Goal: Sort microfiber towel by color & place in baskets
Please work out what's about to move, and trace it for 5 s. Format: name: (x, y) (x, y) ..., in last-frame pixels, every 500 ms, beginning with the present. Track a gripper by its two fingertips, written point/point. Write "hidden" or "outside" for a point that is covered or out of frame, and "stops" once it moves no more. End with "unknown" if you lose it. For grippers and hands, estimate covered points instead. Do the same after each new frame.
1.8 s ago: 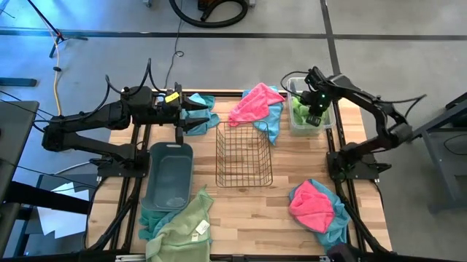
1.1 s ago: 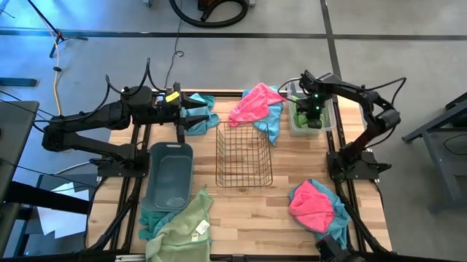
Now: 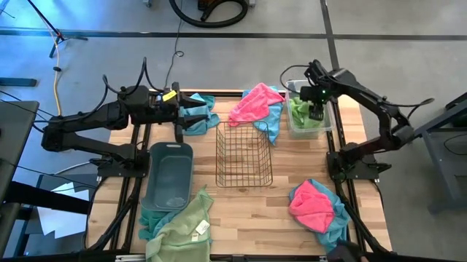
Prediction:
robot's left gripper: (206, 104)/(207, 115) (196, 102)/(197, 113) (192, 114)/(192, 125) (196, 117)/(194, 128) (218, 131)/(215, 143) (219, 127)/(218, 139) (216, 128)/(214, 140) (211, 147)/(208, 158) (200, 193)/(195, 205) (181, 221)/(176, 232) (175, 229)/(170, 239)
robot's right gripper: (311, 111)/(313, 102) (308, 98)/(311, 89) (289, 106)/(289, 106) (261, 114)/(261, 114) (267, 131)/(267, 131) (277, 135)/(277, 135) (257, 124)/(257, 124) (257, 122)/(257, 122) (256, 123)/(256, 123) (257, 127)/(257, 127) (257, 128)/(257, 128)

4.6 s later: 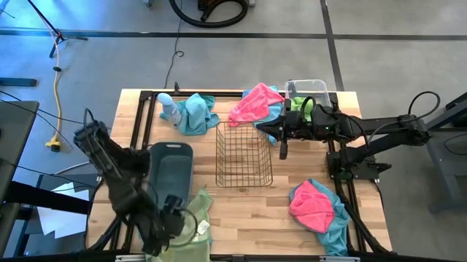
pale green towel: (184, 233) (184, 233) (184, 233) (186, 232) (191, 228) (203, 195) (216, 147) (215, 136) (213, 134) (213, 130) (212, 127)
robot's left gripper: (178, 225)/(174, 237) (175, 228)/(171, 239) (176, 227)/(173, 237) (176, 236)/(176, 236) (175, 229)/(175, 229) (193, 178)/(193, 178) (207, 127)/(207, 127) (205, 115)/(205, 115) (210, 111)/(210, 111) (208, 107)/(208, 107) (204, 104)/(204, 104)
robot's right gripper: (257, 127)/(257, 127) (257, 128)/(257, 128) (257, 132)/(257, 132) (257, 132)/(257, 132) (257, 133)/(257, 132) (257, 132)/(257, 132) (256, 126)/(256, 126) (256, 123)/(256, 123) (257, 122)/(257, 122) (252, 126)/(253, 117) (240, 132)/(243, 117)

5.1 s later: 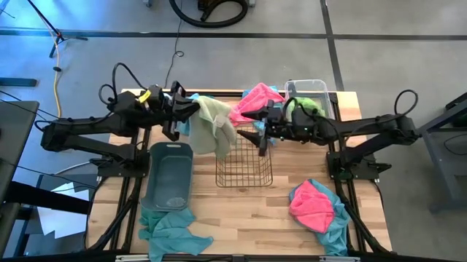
pale green towel: (212, 127) (209, 126) (200, 130) (202, 126) (222, 121) (273, 117) (305, 106) (329, 92) (330, 77) (316, 81) (314, 103)
robot's left gripper: (203, 102)/(203, 102) (207, 99)/(207, 99) (207, 98)/(207, 98) (207, 98)/(207, 98) (200, 90)/(201, 97) (185, 96)/(187, 107) (183, 100)/(185, 110) (184, 95)/(188, 105) (187, 91)/(190, 101) (186, 90)/(190, 100) (184, 87)/(190, 97)
robot's right gripper: (237, 131)/(240, 115) (213, 130)/(218, 113) (194, 133)/(198, 115) (196, 124)/(196, 123) (211, 119)/(211, 119) (264, 111)/(264, 111) (303, 101)/(303, 101) (336, 73)/(336, 73) (326, 64)/(326, 64) (313, 67)/(313, 67) (307, 99)/(307, 99)

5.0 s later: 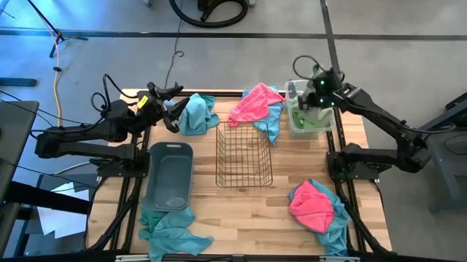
pale green towel: (314, 103) (310, 108) (309, 109) (308, 110) (309, 113) (311, 115) stops
bright green towel: (306, 114) (306, 115) (307, 116) (307, 116) (309, 118) (311, 121) stops
robot's right gripper: (307, 99)/(307, 99) (303, 107)/(303, 107) (297, 106)/(297, 106) (297, 110)/(297, 110) (296, 111)/(297, 112) (297, 108)/(303, 112) (304, 108)/(310, 112) (314, 101)/(320, 106) (311, 102)/(311, 102) (305, 109)/(305, 109) (307, 100)/(307, 100)

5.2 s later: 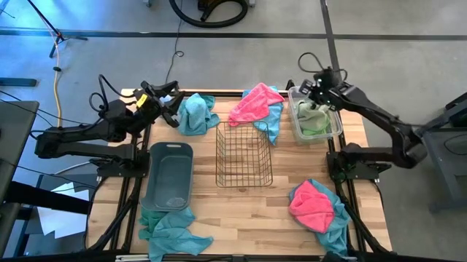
robot's left gripper: (178, 82)/(185, 91) (171, 83)/(176, 92) (183, 100)/(184, 110) (190, 105)/(188, 114) (195, 107)/(195, 116) (194, 159)/(192, 172) (171, 217)/(166, 229) (170, 232)/(165, 244) (172, 229)/(169, 241) (171, 231)/(168, 240) (168, 237)/(168, 237)
robot's right gripper: (311, 95)/(311, 95) (309, 63)/(309, 63) (268, 91)/(269, 89) (265, 122)/(266, 109) (265, 125)/(265, 112) (265, 125)/(265, 113) (264, 130)/(265, 118) stops

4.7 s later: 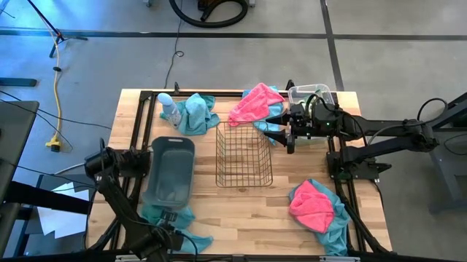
light blue towel: (175, 235) (177, 228) (179, 209) (197, 183) (222, 145) (230, 130) (228, 131) (228, 127) (243, 125) (250, 127) (247, 138)
robot's left gripper: (170, 235)/(169, 238) (165, 239)/(165, 239) (167, 211)/(167, 211) (186, 179)/(186, 179) (217, 134)/(217, 134) (225, 118)/(225, 118) (221, 120)/(221, 120) (219, 119)/(219, 119) (234, 118)/(234, 118) (249, 120)/(249, 120) (253, 134)/(253, 134)
robot's right gripper: (264, 133)/(266, 121) (264, 133)/(266, 121) (264, 133)/(266, 121) (264, 131)/(266, 119) (268, 118)/(267, 106) (272, 120)/(270, 107) (259, 129)/(259, 115) (258, 128)/(259, 114) (268, 121)/(268, 106) (285, 111)/(285, 95) (281, 113)/(282, 98)

